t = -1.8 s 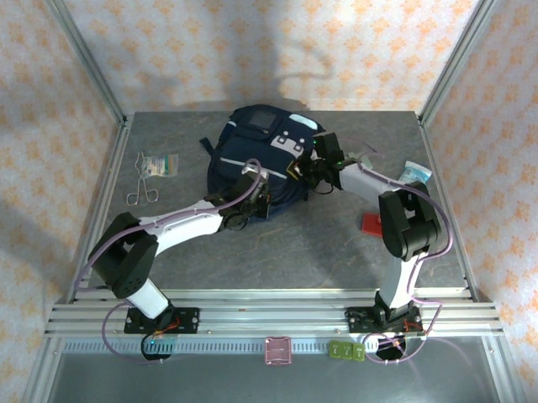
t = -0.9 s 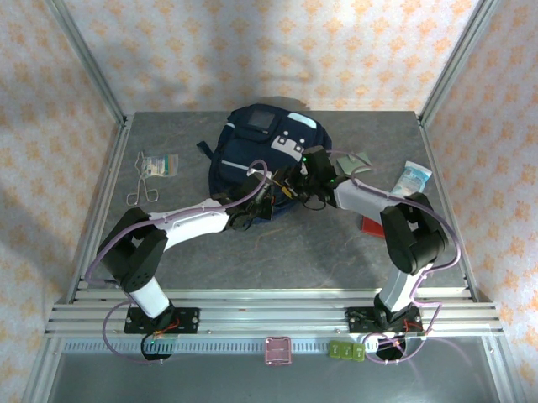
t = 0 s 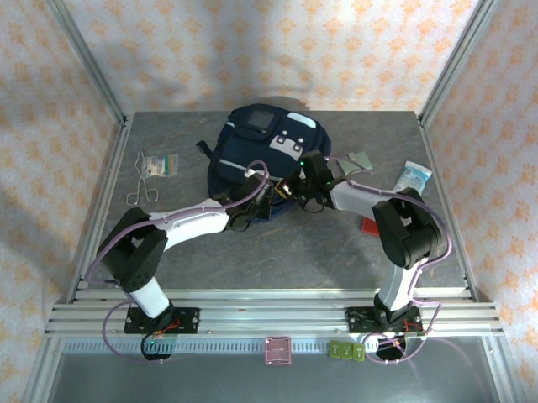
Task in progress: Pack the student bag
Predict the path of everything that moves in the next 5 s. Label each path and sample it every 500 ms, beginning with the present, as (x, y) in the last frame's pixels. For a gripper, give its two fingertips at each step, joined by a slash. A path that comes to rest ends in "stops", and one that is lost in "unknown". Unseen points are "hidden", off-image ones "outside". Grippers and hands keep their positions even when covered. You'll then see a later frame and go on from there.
navy blue backpack: (264, 160) (266, 164) (259, 167) (252, 170) stops
left gripper: (269, 198)/(272, 201) (230, 186)/(232, 189) (253, 194)/(256, 198) (277, 203)/(279, 207) (240, 204)/(245, 212) (251, 196)/(255, 202) (262, 187)/(265, 192) (269, 179)/(271, 183) (268, 172)/(271, 175) (268, 165)/(271, 168) (266, 163)/(269, 165)
right gripper: (276, 188)/(278, 185) (276, 187)/(278, 184) (282, 181)/(285, 178) (288, 175)/(291, 171) (285, 178)/(288, 175) (282, 172)/(285, 167) (279, 165)/(283, 159) (279, 165)/(283, 158) (282, 173)/(286, 165) (285, 181)/(289, 173) (325, 166)/(329, 160)

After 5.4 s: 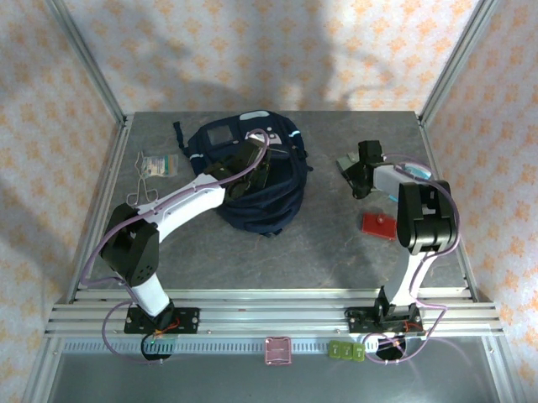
pale green wallet: (355, 163) (354, 163) (352, 158) (336, 164) (319, 169) (293, 185) (266, 181) (259, 175) (256, 171) stops
right gripper: (346, 176)/(350, 170) (345, 170)/(347, 165) (345, 165)/(348, 160) (334, 173)/(337, 169) (324, 181)/(325, 177) (303, 197)/(304, 194) (276, 191)/(278, 187) (269, 185)/(272, 180) (264, 182)/(267, 176) (314, 185)/(319, 180) (350, 203)/(358, 211)

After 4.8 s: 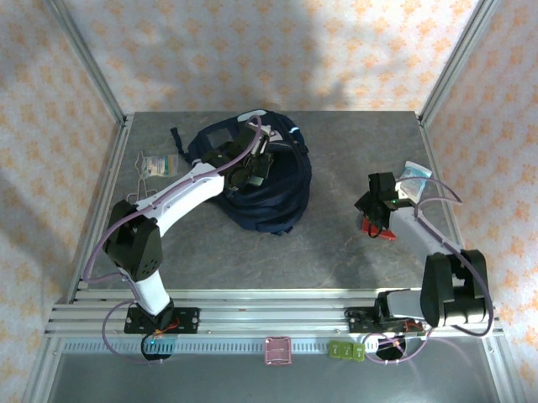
red wallet: (379, 226) (362, 210) (349, 205) (346, 205) (346, 205) (344, 201) (328, 176) (289, 169) hidden hidden hidden
left gripper: (270, 154)/(272, 157) (270, 155)/(272, 158) (270, 157)/(272, 159) (270, 158)/(272, 160) (270, 158)/(272, 160) (270, 158)/(272, 160) (269, 155)/(271, 158) (268, 153)/(270, 156) (267, 153)/(270, 155) (262, 154)/(266, 162) (245, 166)/(250, 177)
right gripper: (356, 206)/(365, 215) (341, 200)/(348, 206) (332, 194)/(339, 190) (339, 199)/(345, 192) (347, 206)/(351, 201) (348, 201)/(352, 197) (333, 181)/(335, 177) (294, 171)/(297, 167) (273, 161)/(275, 157) (282, 174)/(286, 167) (289, 184)/(294, 175)

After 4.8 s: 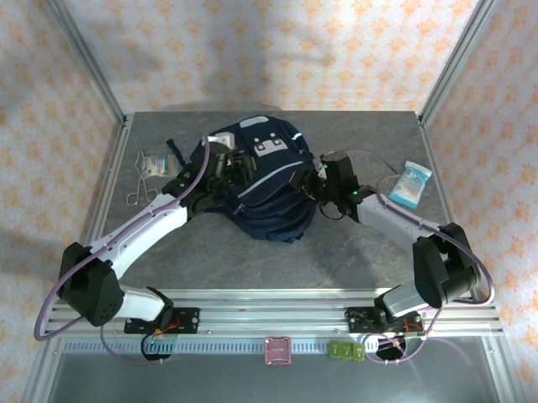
navy blue backpack: (259, 177) (261, 177) (262, 175) (264, 172) (265, 171) (264, 171) (262, 170) (261, 169) (265, 169) (270, 169) (275, 171)
left gripper: (250, 158)/(255, 170) (237, 178)/(242, 189) (241, 176)/(245, 184) (245, 174)/(248, 179) (247, 172)/(250, 175) (247, 170)/(249, 174) (246, 170)/(249, 173) (245, 170)/(248, 173) (249, 167)/(252, 171) (252, 165)/(255, 170) (253, 160)/(257, 167)
right gripper: (289, 182)/(294, 173) (289, 186)/(293, 177) (291, 180)/(294, 172) (297, 173)/(301, 166) (286, 184)/(291, 174) (256, 204)/(259, 196) (253, 202)/(256, 196) (251, 200)/(253, 196) (263, 204)/(265, 200) (275, 208)/(276, 203) (281, 211)/(282, 207)

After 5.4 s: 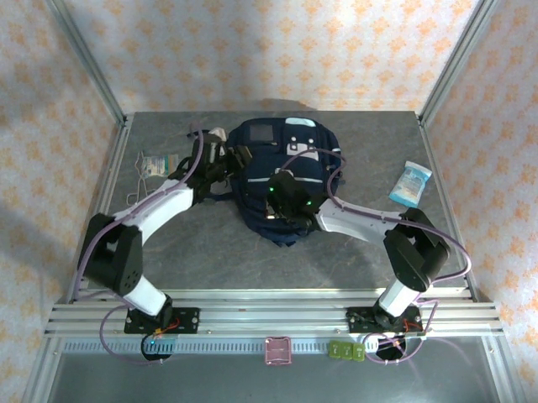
navy blue backpack: (282, 175) (282, 175) (280, 174) (278, 171) (275, 168) (277, 168) (277, 167) (277, 167) (277, 166) (276, 164) (284, 159)
left gripper: (246, 148)/(251, 159) (255, 183)/(261, 194) (248, 183)/(252, 190) (241, 177)/(244, 181) (239, 161)/(242, 167) (248, 177)/(252, 188) (254, 181)/(258, 190) (257, 183)/(261, 190) (256, 182)/(259, 187) (256, 181)/(260, 186) (261, 168)/(264, 172)
right gripper: (266, 214)/(268, 210) (264, 212)/(266, 208) (282, 214)/(283, 210) (291, 215)/(293, 211) (272, 214)/(273, 210) (265, 213)/(267, 208) (265, 213)/(267, 209) (272, 210)/(274, 206) (288, 203)/(290, 199) (292, 198)/(293, 194) (297, 192)/(298, 188)

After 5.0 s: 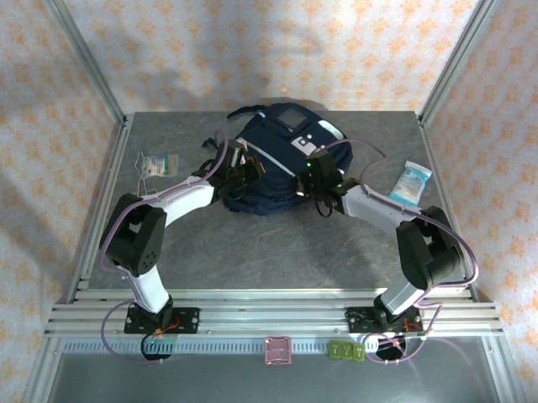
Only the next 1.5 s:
left gripper: (261, 168)/(264, 172) (241, 142)/(247, 156) (181, 177)/(211, 179) (145, 198)/(190, 192)
right gripper: (297, 192)/(298, 188) (294, 175)/(297, 163) (348, 174)/(372, 185) (380, 174)/(417, 199)

